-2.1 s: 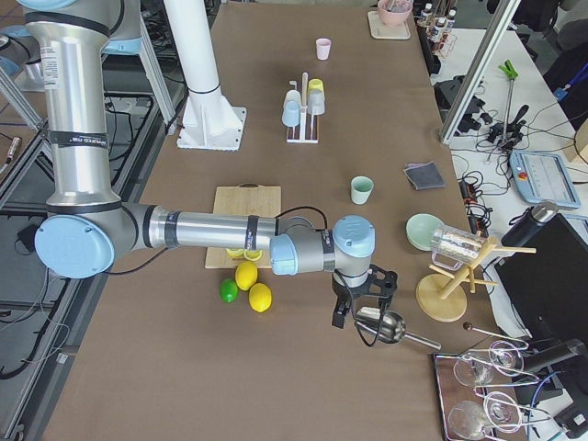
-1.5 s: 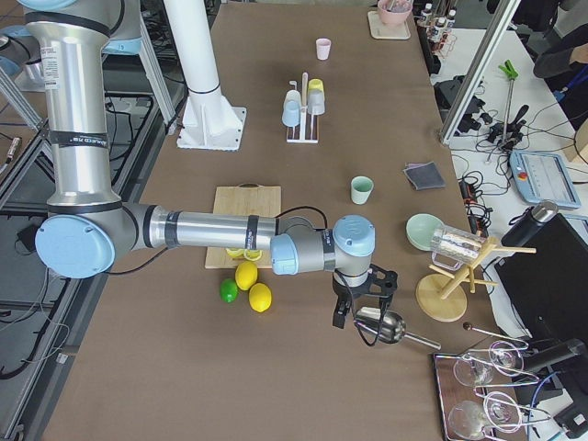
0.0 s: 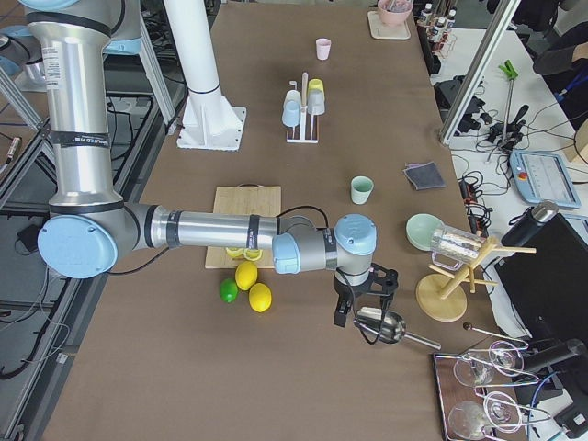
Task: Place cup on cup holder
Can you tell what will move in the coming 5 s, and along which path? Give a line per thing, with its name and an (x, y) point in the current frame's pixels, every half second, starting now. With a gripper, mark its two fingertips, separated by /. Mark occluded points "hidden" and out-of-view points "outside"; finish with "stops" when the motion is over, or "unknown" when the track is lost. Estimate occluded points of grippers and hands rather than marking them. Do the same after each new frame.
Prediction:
robot's left gripper: outside outside/(332, 3) outside/(340, 9) outside/(343, 9) (339, 2)/(338, 14) (328, 7)/(326, 20) (320, 17)/(320, 28) (317, 18)/(316, 30) (320, 19)/(312, 28) (329, 22)/(320, 30) (336, 27)/(324, 34)
robot's right gripper: (351, 292)/(342, 321) (351, 291)/(342, 321) (351, 290)/(342, 319) (352, 285)/(345, 313) (357, 242)/(355, 270) (362, 208)/(366, 232) (381, 184)/(387, 205) (404, 171)/(412, 191) (407, 168)/(413, 188) (384, 170)/(389, 189) (374, 175)/(378, 194)

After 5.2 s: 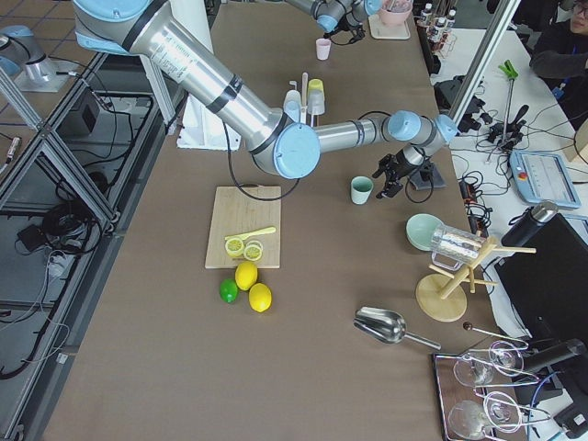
robot's left gripper: (337, 31)/(325, 37) (342, 36)/(330, 43) (344, 42)/(332, 48) (340, 48)/(329, 54) (335, 50)/(323, 56) (331, 48)/(319, 53) (331, 46)/(318, 52) (330, 45)/(317, 50) (328, 45)/(316, 49) (326, 44)/(315, 47) (329, 41)/(318, 45)
robot's right gripper: (373, 178)/(376, 197) (372, 177)/(375, 196) (375, 171)/(378, 190) (368, 179)/(372, 198) (367, 184)/(371, 203) (367, 185)/(370, 204) (367, 184)/(369, 203) (366, 186)/(368, 205) (365, 185)/(366, 204) (361, 185)/(362, 204) (358, 186)/(359, 205)

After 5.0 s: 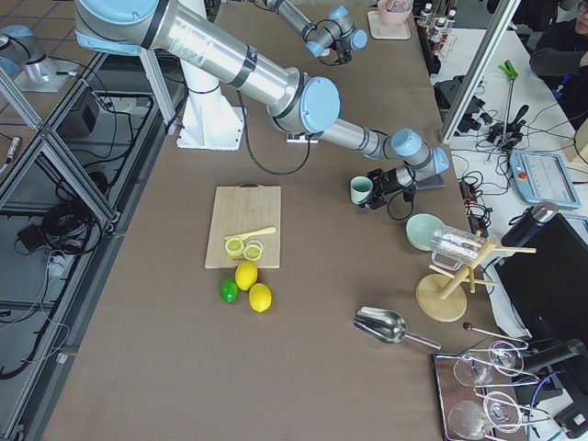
mint green cup: (361, 190) (362, 187) (363, 183) (373, 164) (383, 145) (392, 127) (384, 120) (377, 113) (374, 106) (366, 91) (356, 75)
pink cup: (322, 48) (326, 45) (330, 42) (335, 34) (340, 25) (344, 18) (330, 27) (316, 37) (297, 48) (291, 55) (291, 59)
robot's left gripper: (328, 41)/(318, 45) (331, 38)/(321, 44) (333, 35)/(323, 43) (337, 27)/(328, 36) (344, 13)/(335, 22) (348, 14)/(339, 22) (335, 23)/(327, 31) (315, 34)/(308, 43) (298, 45)/(290, 52) (295, 48)/(288, 56) (294, 52)/(288, 61)
robot's right gripper: (358, 186)/(359, 205) (358, 184)/(359, 203) (358, 183)/(359, 196) (372, 162)/(372, 176) (390, 134)/(392, 147) (390, 125)/(392, 138) (384, 113)/(389, 125) (381, 109)/(389, 122) (381, 97)/(391, 108) (374, 79)/(385, 90) (355, 67)/(367, 78)

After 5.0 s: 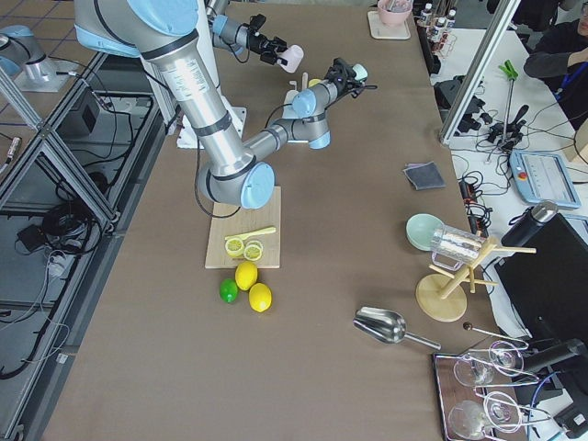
mint green cup: (356, 74) (342, 78) (333, 83) (332, 83) (331, 87) (330, 92) (328, 95) (326, 96) (320, 105) (317, 111) hidden
pink cup: (291, 59) (291, 63) (291, 65) (293, 63) (295, 66) (297, 69) (299, 71) (299, 72) (294, 82) (291, 89) (291, 89)
robot's left gripper: (294, 52)/(288, 61) (292, 58)/(286, 67) (293, 59)/(287, 68) (295, 58)/(289, 67) (298, 59)/(293, 68) (300, 63)/(295, 72) (301, 66)/(296, 75) (300, 66)/(295, 75) (299, 64)/(293, 76) (301, 56)/(294, 68) (323, 35)/(314, 47)
robot's right gripper: (357, 67)/(368, 78) (335, 70)/(346, 82) (332, 74)/(343, 85) (330, 75)/(342, 85) (325, 85)/(337, 95) (328, 85)/(340, 95) (327, 86)/(339, 97) (324, 87)/(336, 97) (320, 88)/(332, 99) (316, 86)/(332, 100) (327, 82)/(344, 97)

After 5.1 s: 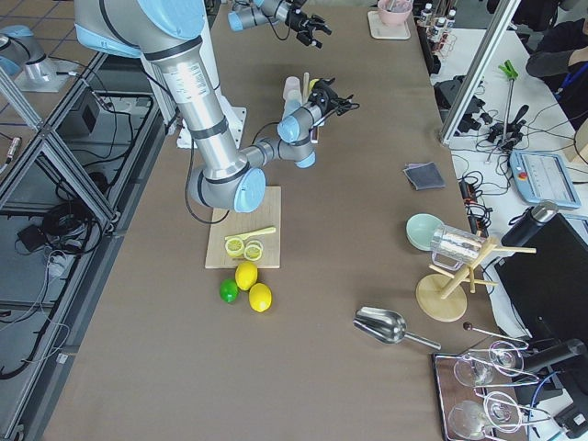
robot's left gripper: (330, 33)/(321, 45) (352, 23)/(345, 35) outside/(353, 7) outside outside outside outside outside outside outside outside
robot's right gripper: (335, 80)/(351, 95) (365, 73)/(380, 89) (377, 101)/(390, 118) (384, 137)/(392, 157) (367, 149)/(371, 169) (351, 186)/(353, 206) (348, 222)/(350, 245) (342, 251)/(346, 277) (327, 286)/(331, 318) (317, 294)/(317, 329) (315, 295)/(315, 330)

